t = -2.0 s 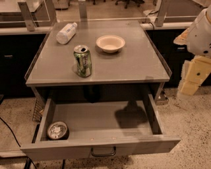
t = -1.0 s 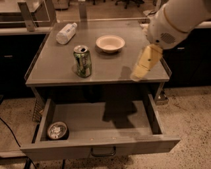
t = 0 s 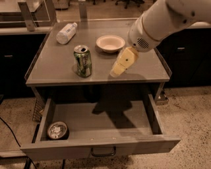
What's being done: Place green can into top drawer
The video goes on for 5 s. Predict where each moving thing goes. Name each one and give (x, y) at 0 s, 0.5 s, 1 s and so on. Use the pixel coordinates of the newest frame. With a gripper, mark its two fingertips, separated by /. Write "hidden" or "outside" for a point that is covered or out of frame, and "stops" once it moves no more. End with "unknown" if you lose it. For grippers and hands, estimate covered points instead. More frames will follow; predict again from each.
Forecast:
robot gripper with yellow fingers: (113, 76)/(114, 66) (102, 75)/(103, 63) (91, 73)/(92, 60) (83, 72)/(85, 58) (82, 75)/(84, 59) (78, 77)/(80, 60) (75, 77)/(78, 59) (74, 72)/(77, 58) (75, 67)/(78, 58) (75, 67)/(78, 59) (76, 69)/(80, 60)

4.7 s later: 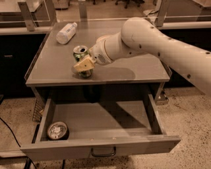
green soda can: (83, 62) (86, 64) (88, 67) (89, 71) (91, 75) (95, 88) (100, 102) (100, 103) (101, 108) (102, 113) (102, 118)
robot gripper with yellow fingers: (75, 67)/(78, 59) (77, 70)/(81, 61) (79, 74)/(82, 63) (80, 78)/(84, 66) (80, 83)/(84, 70) (85, 96)/(89, 83) (90, 109)/(94, 96) (91, 111)/(95, 98) (93, 116)/(96, 103) (94, 121)/(97, 108) (95, 125)/(98, 113)

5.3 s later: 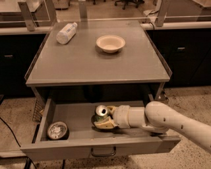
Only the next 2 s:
robot gripper with yellow fingers: (95, 124)/(97, 112) (94, 122)/(96, 110) (94, 122)/(96, 110) (94, 123)/(97, 108) (94, 125)/(97, 106)

